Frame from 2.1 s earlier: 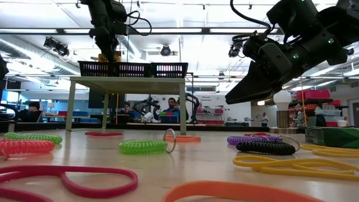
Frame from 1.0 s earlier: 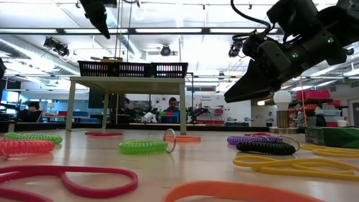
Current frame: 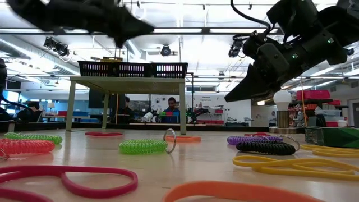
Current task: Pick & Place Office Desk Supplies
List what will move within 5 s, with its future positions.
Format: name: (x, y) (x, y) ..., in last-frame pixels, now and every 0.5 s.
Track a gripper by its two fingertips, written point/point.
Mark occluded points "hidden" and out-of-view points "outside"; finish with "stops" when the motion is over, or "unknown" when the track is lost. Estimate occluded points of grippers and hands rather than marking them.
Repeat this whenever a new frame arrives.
purple coil keychain: (265, 139) (265, 139) (265, 139) (266, 139) (248, 122) (229, 103) (218, 91) (208, 80) (180, 60) (151, 27) hidden
robot's left gripper: (154, 29)/(154, 29) (142, 39)/(142, 39) (143, 56)/(143, 55) (160, 71)/(160, 71) (185, 74)/(187, 70) (198, 83)/(206, 73) (207, 84)/(213, 78) (208, 78)/(209, 77) (181, 58)/(182, 57) (152, 29)/(153, 28) (142, 58)/(143, 58)
robot's right gripper: (226, 101)/(226, 101) (252, 114)/(251, 114) (270, 119)/(265, 119) (266, 144)/(264, 143) (239, 116)/(240, 115) (220, 87)/(221, 86) (211, 74)/(212, 74) (208, 69)/(209, 70) (209, 58)/(210, 60) (211, 48)/(211, 48) (211, 47)/(211, 47)

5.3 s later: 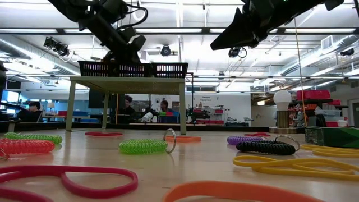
yellow rubber band: (335, 151) (335, 151) (335, 151) (335, 151) (335, 151) (335, 151) (335, 151) (335, 151) (335, 151) (336, 143) (290, 69)
robot's left gripper: (140, 68)/(143, 67) (142, 55)/(146, 53) (163, 39)/(163, 39) (152, 39)/(152, 38) (161, 32)/(161, 32) (165, 50)/(165, 50) (168, 68)/(168, 67) (169, 66)/(169, 66) (168, 65)/(168, 65) (168, 64)/(168, 63) (155, 64)/(155, 63)
robot's right gripper: (211, 47)/(211, 47) (211, 47)/(211, 47) (210, 47)/(211, 47) (208, 42)/(210, 44) (200, 28)/(201, 33) (219, 27)/(219, 27) (281, 65)/(280, 66) (357, 122)/(354, 122) outside (357, 148)/(357, 148) (286, 56)/(286, 57)

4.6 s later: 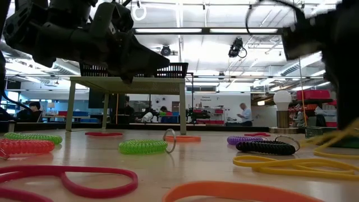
yellow rubber band: (336, 141) (278, 50) (209, 27) (177, 42) hidden hidden hidden hidden hidden hidden hidden
robot's left gripper: (168, 62)/(168, 62) (150, 62)/(150, 61) (144, 65)/(144, 65) (144, 66)/(144, 66) (144, 67)/(144, 67) (143, 69)/(144, 68) (143, 70)/(143, 70) (165, 35)/(165, 35) (171, 25)/(171, 25) (147, 48)/(147, 48) (119, 59)/(119, 58)
robot's right gripper: (343, 131)/(342, 131) (270, 42)/(270, 42) (192, 15)/(192, 15) (175, 28)/(175, 28) (169, 58)/(170, 58) (170, 56)/(175, 55) (189, 44)/(190, 44) (212, 44)/(212, 44) (218, 56)/(219, 56) stops

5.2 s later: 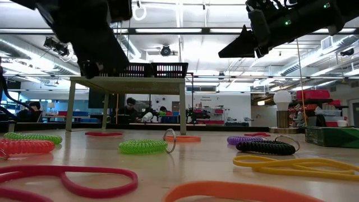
green coil keychain: (34, 139) (34, 139) (34, 139) (34, 139) (34, 139) (56, 120) (93, 89) (130, 58) hidden hidden hidden
robot's left gripper: (125, 65)/(124, 64) (61, 76)/(55, 68) (69, 78)/(66, 66) outside (54, 121)/(38, 121) (48, 141)/(33, 146) (67, 118)/(66, 118) (139, 44)/(139, 43) (136, 57)/(137, 57) (132, 70)/(134, 70) (135, 62)/(137, 62)

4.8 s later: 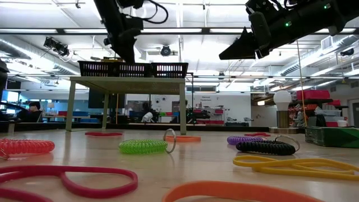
robot's left gripper: (131, 63)/(134, 63) (142, 51)/(142, 51) (139, 43)/(139, 43) (132, 65)/(132, 65) (132, 63)/(132, 63) (150, 35)/(150, 35) (139, 41)/(139, 41) stops
robot's right gripper: (219, 57)/(219, 57) (219, 57)/(219, 57) (219, 57)/(219, 57) (219, 57)/(219, 57) (219, 57)/(219, 57) (219, 57)/(219, 57) (219, 57)/(219, 57) (219, 57)/(219, 57) (214, 41)/(214, 42) (230, 50)/(230, 50) (348, 75)/(332, 81)

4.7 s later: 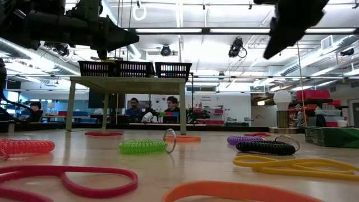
red rubber band: hidden hidden hidden hidden (309, 77) (221, 35) hidden hidden hidden hidden hidden
robot's right gripper: (267, 58)/(266, 59) outside outside outside (314, 64)/(313, 64) (223, 26)/(223, 26) (187, 27)/(187, 27) (172, 58)/(172, 58) (166, 59)/(171, 58) (193, 52)/(194, 52) (192, 71)/(192, 71)

